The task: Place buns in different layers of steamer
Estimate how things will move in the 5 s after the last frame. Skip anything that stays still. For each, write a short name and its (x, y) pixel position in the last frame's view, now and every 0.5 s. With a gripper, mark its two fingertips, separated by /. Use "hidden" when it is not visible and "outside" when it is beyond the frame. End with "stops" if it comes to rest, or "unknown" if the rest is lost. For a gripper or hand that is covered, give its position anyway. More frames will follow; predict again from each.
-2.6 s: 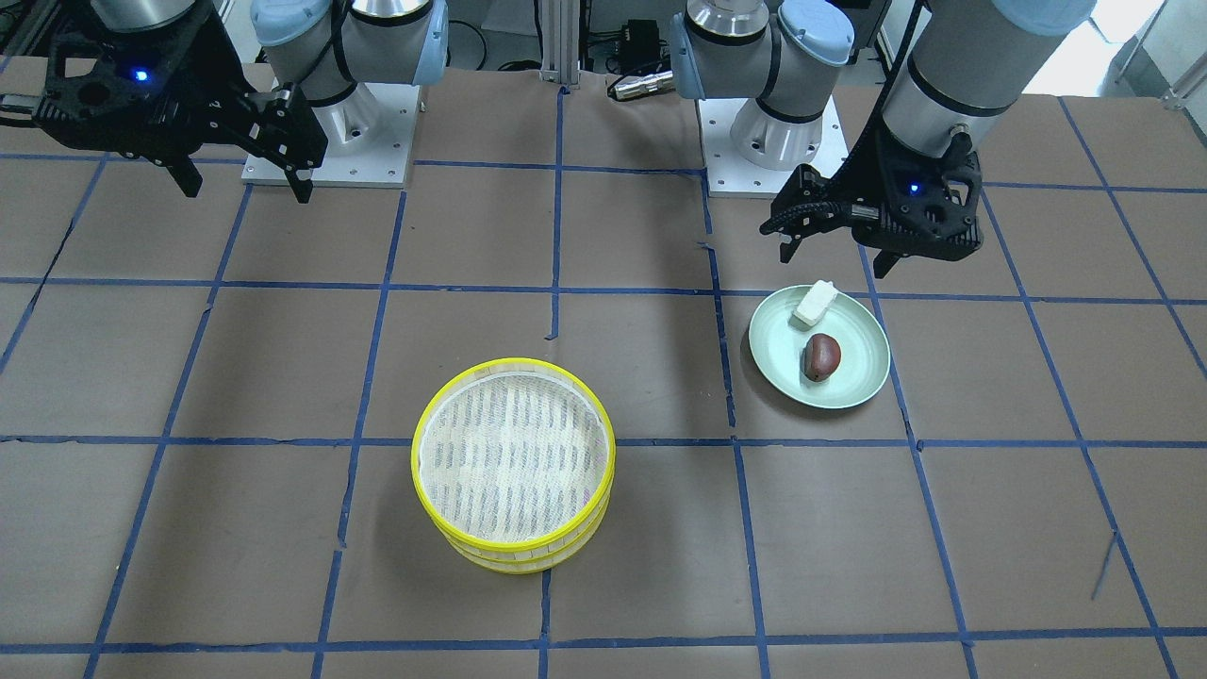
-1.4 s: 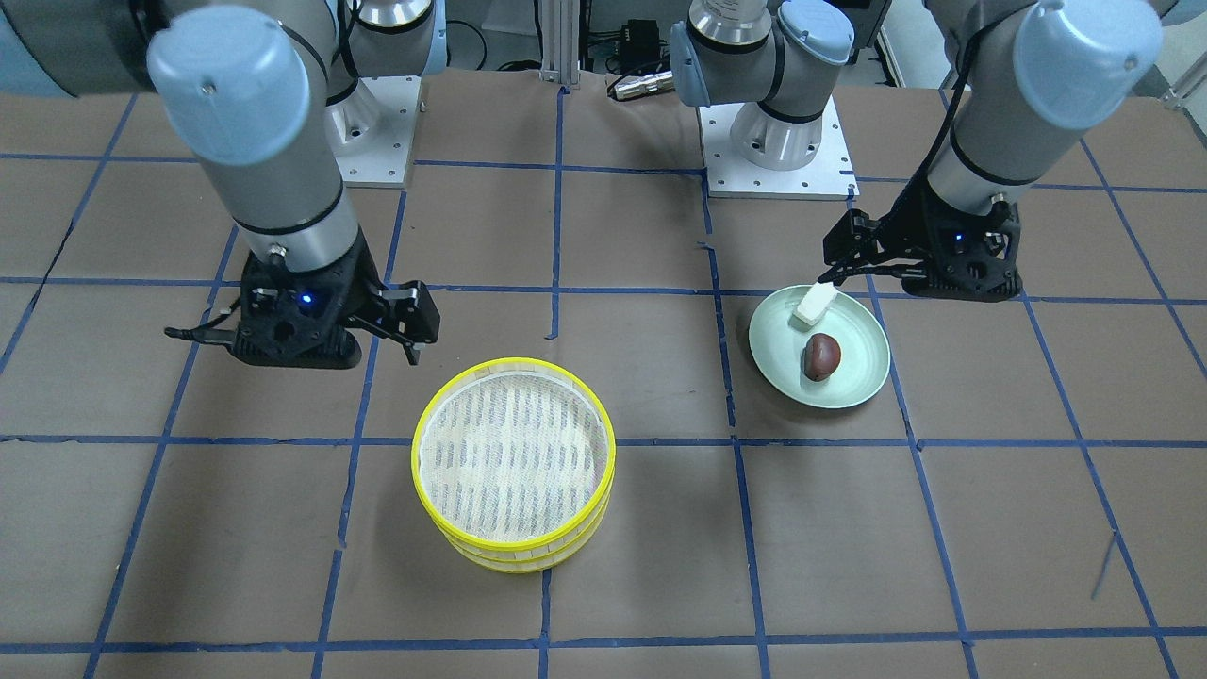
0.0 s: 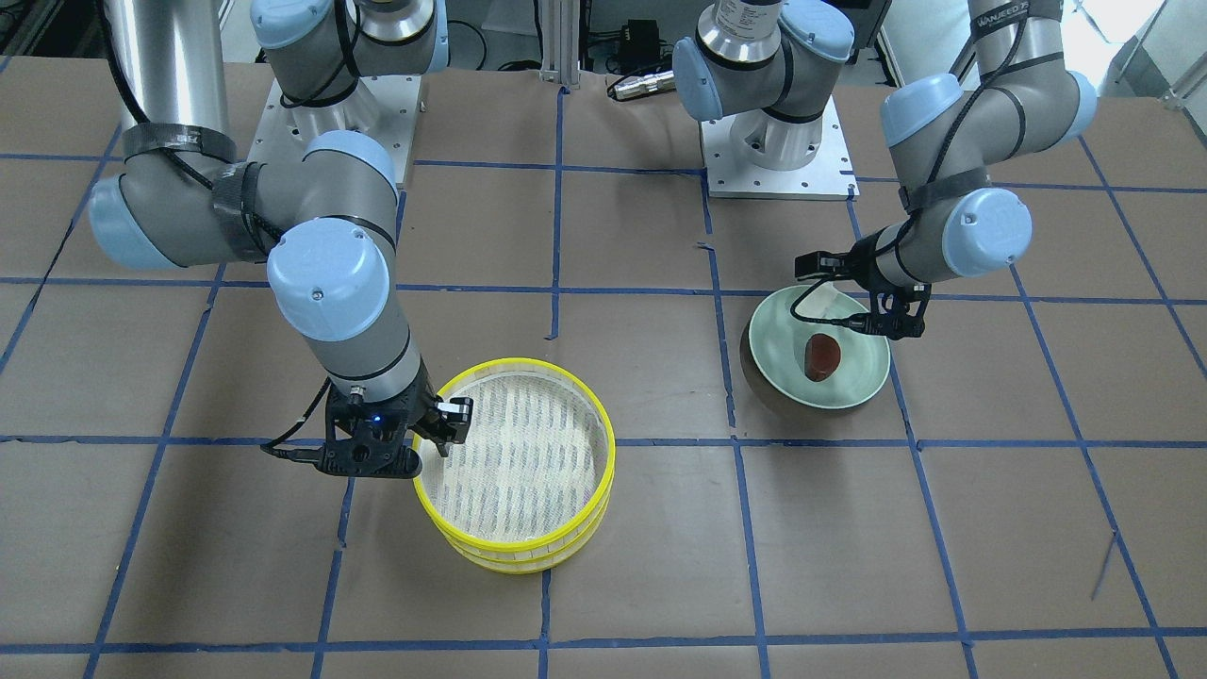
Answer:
yellow-rimmed steamer layer: (513, 458) (497, 451) (482, 444) (376, 442) (282, 436) (199, 429) (143, 424) (149, 423) (151, 424) stops
white bun: (815, 302) (815, 302) (815, 302) (815, 302) (815, 302) (815, 302) (804, 311) (769, 338) (670, 400) (599, 438) (564, 451)
robot's left gripper: (857, 279)/(801, 276) (858, 297)/(802, 297) (842, 297)/(797, 302) (835, 297)/(795, 302) (826, 298)/(801, 301) (816, 300)/(813, 301) (826, 305)/(823, 305) (809, 322)/(806, 322) (668, 386)/(665, 386) (568, 440)/(564, 440) (571, 437)/(526, 436)
robot's right gripper: (440, 445)/(400, 444) (416, 445)/(409, 444) (393, 436)/(385, 436) (247, 417)/(239, 416) (97, 414)/(89, 413) (47, 407)/(38, 406) (43, 402)/(34, 401) (50, 401)/(41, 400) (52, 401)/(43, 400) stops

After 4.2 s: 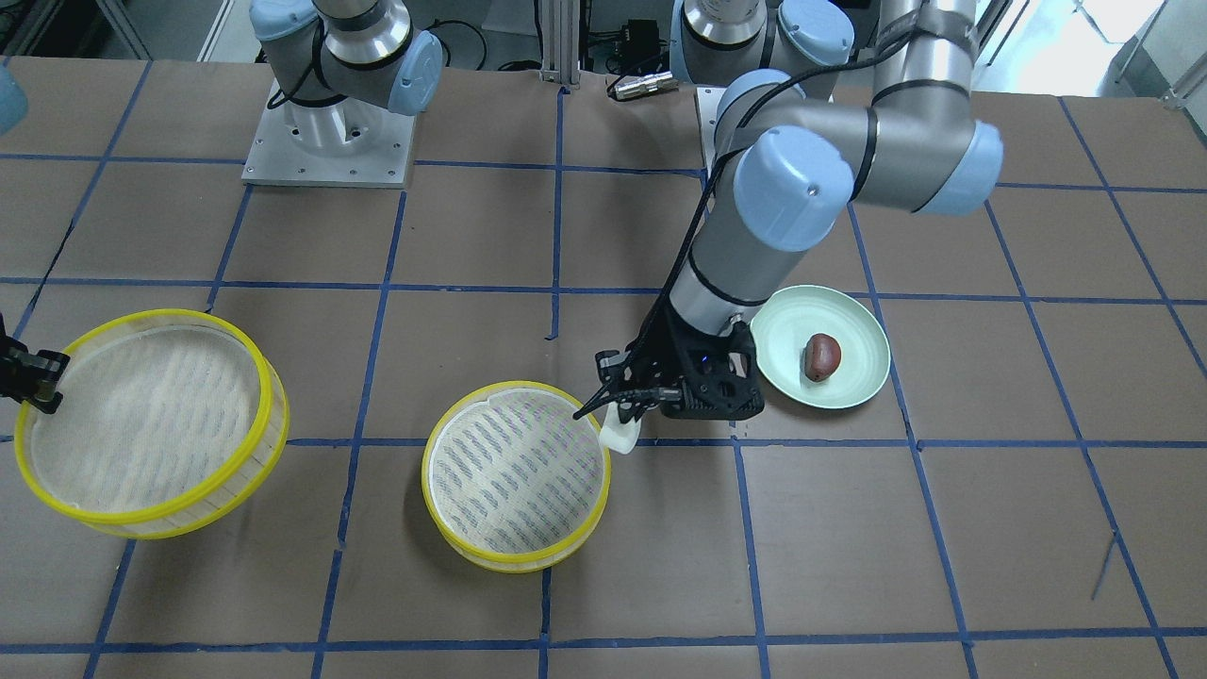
yellow-rimmed steamer layer: (151, 424) (156, 424) (162, 424) (234, 432) (359, 445) (484, 458) (506, 460) stops
white bun: (621, 430) (586, 443) (551, 456) hidden hidden hidden hidden hidden hidden hidden hidden
robot's left gripper: (622, 419)/(619, 419) (549, 439)/(543, 439) (620, 446)/(553, 444) (834, 447)/(762, 446) (889, 347)/(825, 349) (861, 320)/(801, 318) (869, 354)/(809, 350) (866, 364)/(807, 362) (861, 360)/(804, 361) (836, 355)/(802, 358) (838, 361)/(826, 363)
robot's right gripper: (52, 401)/(44, 400) (54, 401)/(46, 400) (67, 403)/(59, 402) (208, 412)/(200, 411) (367, 410)/(359, 407) (411, 423)/(404, 420) (418, 426)/(411, 424) stops

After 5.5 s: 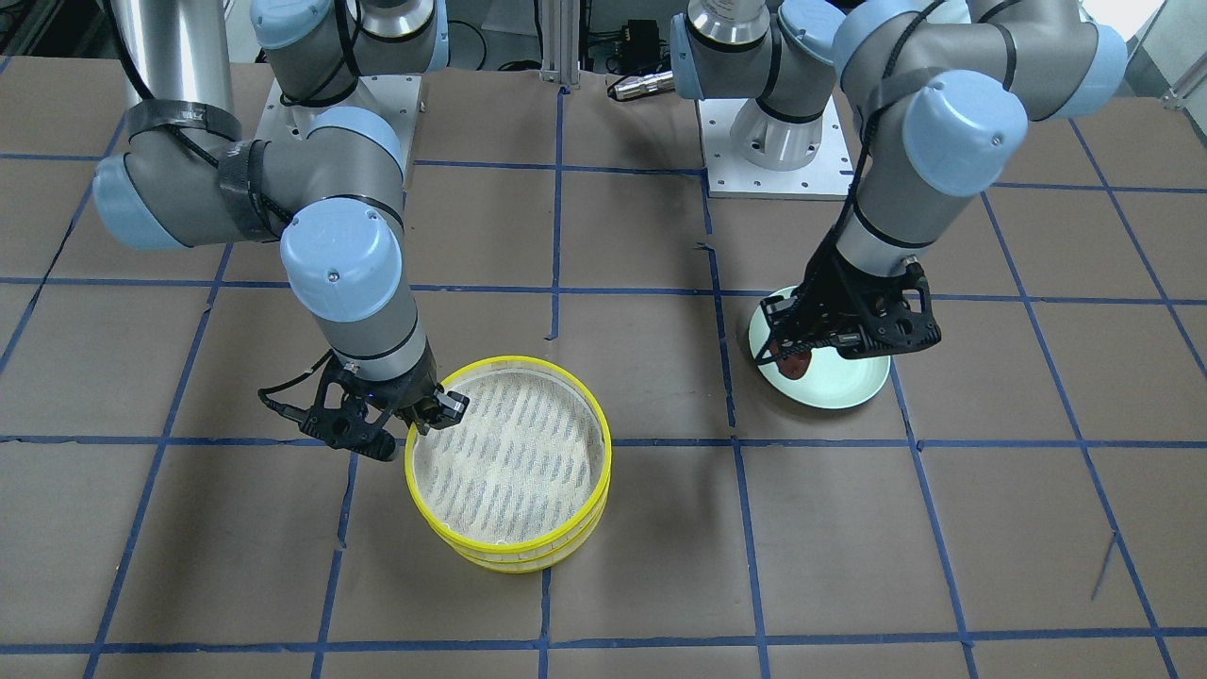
brown bun: (794, 356) (780, 367) (778, 373) (795, 371) (771, 371) (699, 377) (592, 407) (578, 435) (565, 462) (555, 479) (553, 475)
robot's left gripper: (800, 351)/(787, 352) (736, 364)/(722, 366) (793, 370)/(779, 371) (805, 371)/(791, 372) (788, 361)/(774, 361) (692, 374)/(678, 373) (597, 405)/(582, 405) (555, 435)/(539, 436) (590, 430)/(515, 433) (713, 396)/(633, 393) (849, 321)/(765, 318)
robot's right gripper: (422, 423)/(416, 420) (425, 424)/(414, 420) (434, 426)/(404, 416) (408, 429)/(367, 416) (280, 350)/(220, 335) (316, 270)/(236, 257) (324, 250)/(229, 246) (311, 219)/(211, 217) stops

